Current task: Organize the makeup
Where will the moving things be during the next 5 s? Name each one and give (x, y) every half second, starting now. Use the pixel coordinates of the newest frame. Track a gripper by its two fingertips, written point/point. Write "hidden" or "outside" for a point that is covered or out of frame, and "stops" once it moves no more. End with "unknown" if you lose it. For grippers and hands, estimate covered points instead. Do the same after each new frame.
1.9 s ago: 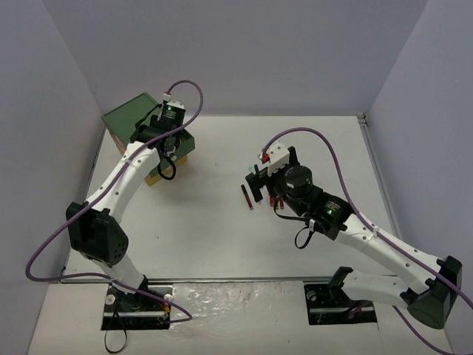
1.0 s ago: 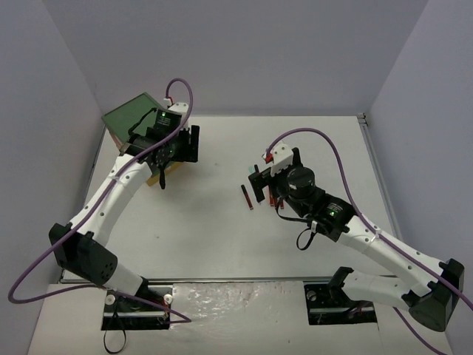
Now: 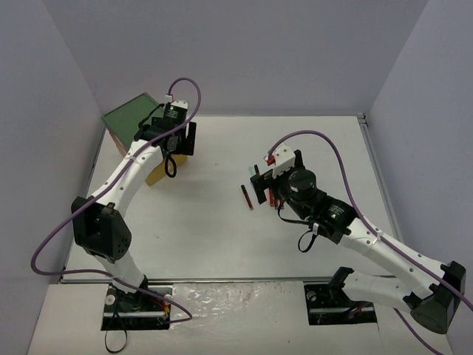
green drawer: (151, 133) (145, 128) stops
orange drawer: hidden (149, 143) (149, 143) (149, 143) (149, 143) (149, 143) (149, 143) (149, 143) (149, 143) (162, 157) (168, 164)
robot's left gripper: (163, 147)/(185, 149) (155, 146)/(178, 148) (149, 153)/(174, 149) (152, 162)/(166, 156) (156, 158)/(169, 152) (158, 159)/(168, 153) (159, 161)/(167, 157) (159, 160)/(165, 156) (161, 159)/(165, 157) (172, 171)/(176, 169) (176, 177)/(180, 176)

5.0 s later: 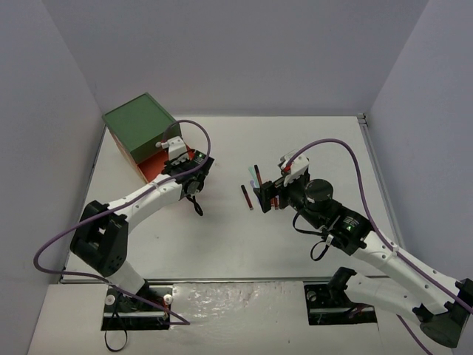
red lip gloss with black cap: (247, 197) (247, 197) (247, 197) (246, 197) (244, 197) (236, 201) hidden (169, 171) hidden hidden hidden
robot's left gripper: (176, 178)/(181, 176) (178, 181)/(190, 176) (197, 167)/(222, 162) (232, 191)/(246, 190) (239, 194)/(247, 194) (232, 191)/(235, 192) (176, 141)/(180, 142) (163, 146)/(181, 152) (149, 147)/(179, 151) (147, 159)/(177, 161) (150, 158)/(179, 161)
robot's right gripper: (255, 188)/(281, 171) (255, 188)/(280, 171) (258, 188)/(285, 176) (269, 187)/(297, 178) (272, 190)/(300, 181) (273, 191)/(300, 182) (271, 192)/(299, 183) (269, 191)/(295, 184) (260, 174)/(270, 172) (258, 174)/(264, 173) (259, 175)/(263, 174)

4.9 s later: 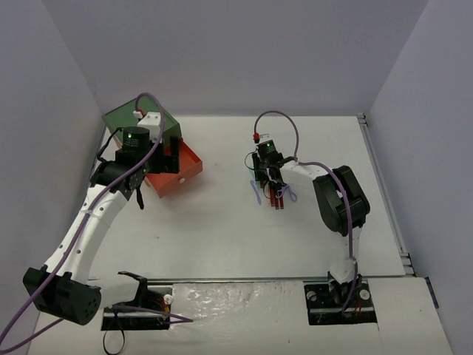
red lip gloss with black cap: (259, 177) (260, 175) (230, 171) (232, 171) (234, 172) hidden hidden (174, 172) hidden hidden hidden
red lip gloss with black cap: (271, 194) (273, 195) (273, 195) (273, 195) (273, 195) (273, 195) (273, 195) (273, 195) hidden hidden (257, 168)
robot's left gripper: (149, 158)/(179, 160) (161, 159)/(188, 160) (200, 158)/(224, 156) (220, 157)/(236, 155) (234, 158)/(237, 158) (201, 146)/(205, 147) (172, 144)/(180, 148) (156, 133)/(183, 139) (146, 163)/(176, 167) (150, 162)/(180, 166) (177, 161)/(203, 160)
robot's right gripper: (258, 175)/(263, 174) (259, 172)/(262, 171) (230, 169)/(232, 168) (232, 167)/(234, 166) (232, 169)/(235, 167) (236, 173)/(258, 165) (262, 178)/(285, 175) (270, 196)/(278, 195) (270, 202)/(275, 202) (273, 200)/(275, 200) (258, 179)/(261, 179)

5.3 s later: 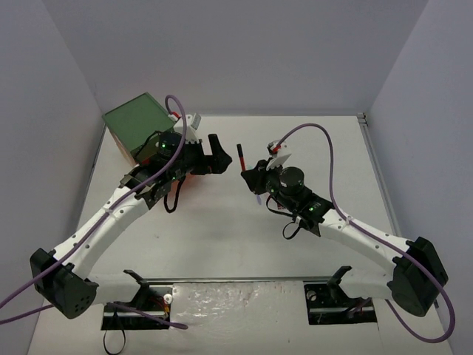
red lip gloss with black cap: (242, 159) (236, 156) (233, 156) hidden (174, 169) hidden hidden hidden hidden hidden hidden
red lip gloss with black cap: (279, 197) (279, 197) (279, 197) (279, 197) (279, 197) hidden hidden hidden (255, 169) (242, 160) (241, 159)
robot's left gripper: (206, 159)/(231, 159) (229, 157)/(243, 156) (238, 155)/(241, 155) (195, 143)/(198, 144) (174, 153)/(184, 160) (155, 141)/(182, 149) (153, 161)/(181, 167) (162, 162)/(190, 165) (202, 161)/(228, 162) (229, 159)/(248, 159) (242, 156)/(245, 156)
robot's right gripper: (244, 172)/(246, 171) (236, 168)/(238, 167) (232, 171)/(243, 166) (249, 180)/(272, 174) (264, 187)/(285, 183) (272, 198)/(281, 197) (274, 204)/(280, 204) (274, 202)/(277, 202) (253, 176)/(256, 176) (242, 171)/(245, 170) (241, 171)/(243, 170)

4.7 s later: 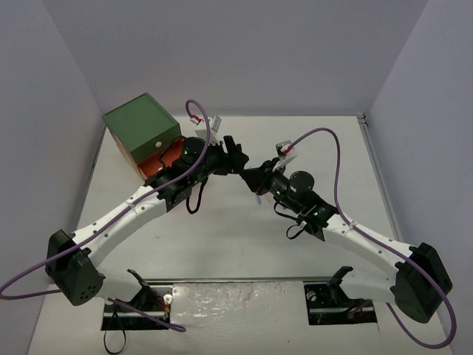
red lip gloss with black cap: hidden hidden (282, 197) (282, 197) (282, 197) hidden hidden (248, 172) hidden (225, 160) (208, 156)
robot's left gripper: (233, 157)/(247, 157) (241, 156)/(244, 156) (200, 142)/(204, 144) (173, 155)/(181, 161) (152, 134)/(182, 143) (150, 156)/(181, 162) (167, 160)/(195, 162) (201, 160)/(226, 161) (220, 157)/(241, 159) (232, 156)/(235, 156) (191, 140)/(194, 141)
robot's right gripper: (241, 171)/(244, 170) (239, 172)/(246, 170) (253, 177)/(278, 173) (272, 188)/(297, 187) (278, 201)/(295, 200) (279, 202)/(284, 202) (274, 199)/(277, 199) (243, 180)/(246, 180) (232, 174)/(234, 174) (227, 176)/(237, 172) (237, 182)/(260, 173)

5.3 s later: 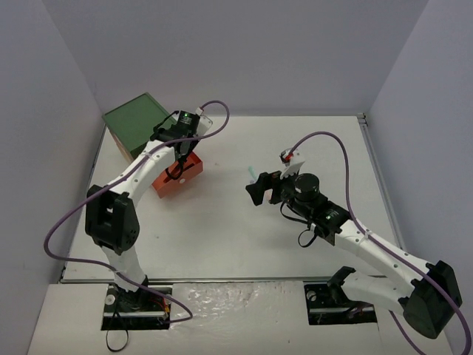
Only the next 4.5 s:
orange drawer: (169, 166) (169, 166) (169, 166) (168, 165) (166, 162) (159, 155) (153, 148) (149, 145) stops
robot's left gripper: (175, 151)/(178, 154) (164, 143)/(184, 152) (183, 185)/(208, 185) (176, 188)/(201, 184) (174, 180)/(197, 174) (168, 170)/(192, 163) (161, 162)/(185, 156) (159, 158)/(183, 154) (158, 157)/(182, 154) (168, 158)/(190, 167)
robot's right gripper: (247, 186)/(271, 178) (258, 188)/(282, 181) (264, 189)/(288, 182) (268, 193)/(292, 186) stops

